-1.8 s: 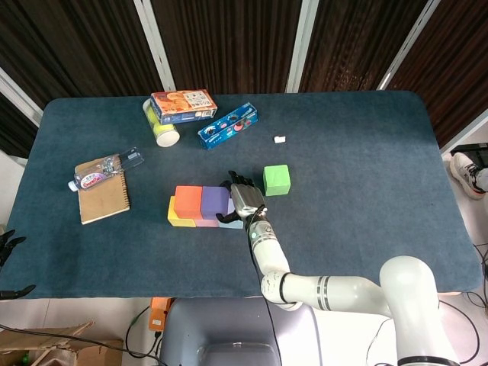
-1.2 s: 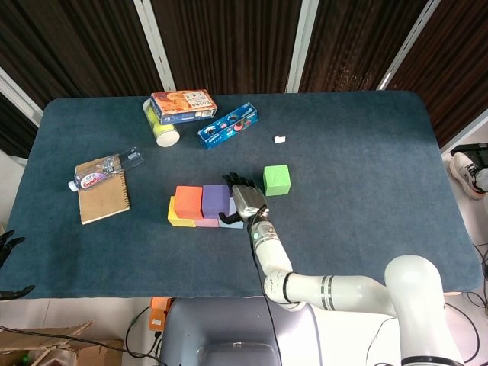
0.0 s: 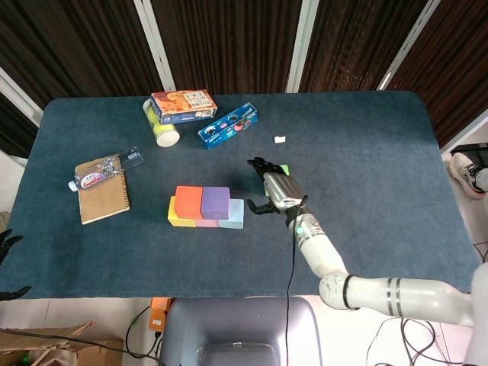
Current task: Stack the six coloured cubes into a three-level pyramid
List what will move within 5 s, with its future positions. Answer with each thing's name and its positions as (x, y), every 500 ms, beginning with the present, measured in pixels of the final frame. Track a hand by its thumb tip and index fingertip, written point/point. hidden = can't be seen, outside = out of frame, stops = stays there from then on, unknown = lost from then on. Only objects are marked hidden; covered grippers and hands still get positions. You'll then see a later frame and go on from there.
right robot hand: (249, 201)/(249, 162) (263, 205)/(258, 188) (249, 212)/(241, 204) (242, 214)/(233, 208) (238, 215)/(230, 207) (236, 216)/(227, 207) (241, 216)/(231, 206) (264, 208)/(264, 187) (278, 188)/(282, 152) (283, 189)/(285, 152) (277, 193)/(280, 158)

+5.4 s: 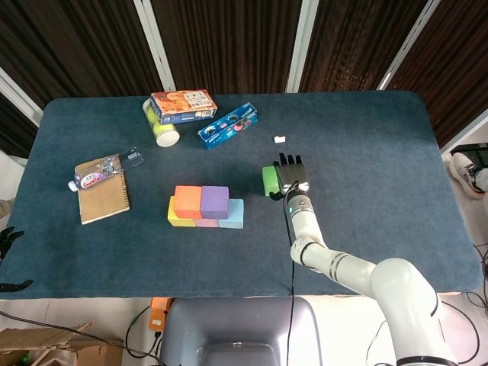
green cube: (275, 181) (276, 180) (275, 172) (266, 173) (233, 179) (219, 182) (214, 185) (209, 188) stops
right robot hand: (271, 194)/(275, 162) (276, 191)/(276, 161) (275, 184)/(278, 152) (266, 187)/(272, 152) (232, 194)/(238, 157) (215, 197)/(225, 159) (209, 200)/(219, 162) (204, 203)/(214, 165) (200, 205)/(209, 168) (200, 204)/(211, 169) (203, 204)/(214, 169)
left robot hand: (33, 281)/(24, 232) (30, 282)/(21, 233) (35, 284)/(28, 236) (38, 289)/(31, 240) (31, 290)/(22, 241) (22, 293)/(13, 243) (19, 294)/(7, 245) (17, 296)/(4, 246) (14, 297)/(1, 248) stops

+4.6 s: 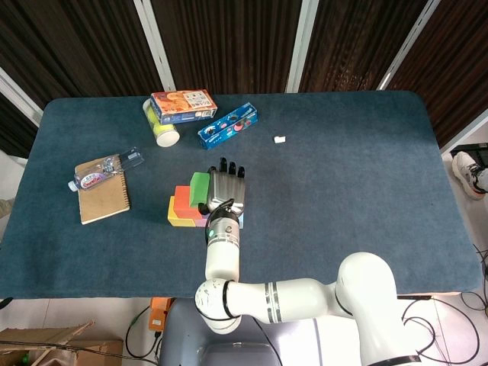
green cube: (205, 190) (208, 190) (197, 191) (194, 190) (198, 188) (199, 191) stops
right robot hand: (201, 204)/(211, 169) (204, 204)/(214, 169) (188, 201)/(211, 172) (185, 196)/(209, 170) (191, 200)/(204, 165) (194, 204)/(201, 169) stops

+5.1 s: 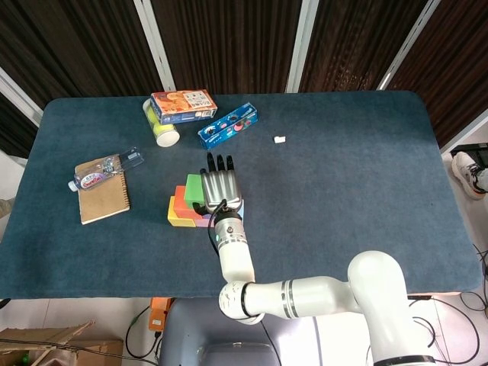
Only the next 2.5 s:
right robot hand: (194, 204)/(202, 169) (198, 201)/(203, 166) (200, 203)/(204, 165) (212, 209)/(217, 162) (249, 218)/(251, 166) (345, 258)/(346, 210)
left robot hand: (11, 299)/(0, 252) (10, 298)/(0, 252) (11, 297)/(0, 252) (12, 297)/(0, 252) (13, 303)/(0, 255) (31, 304)/(11, 255)

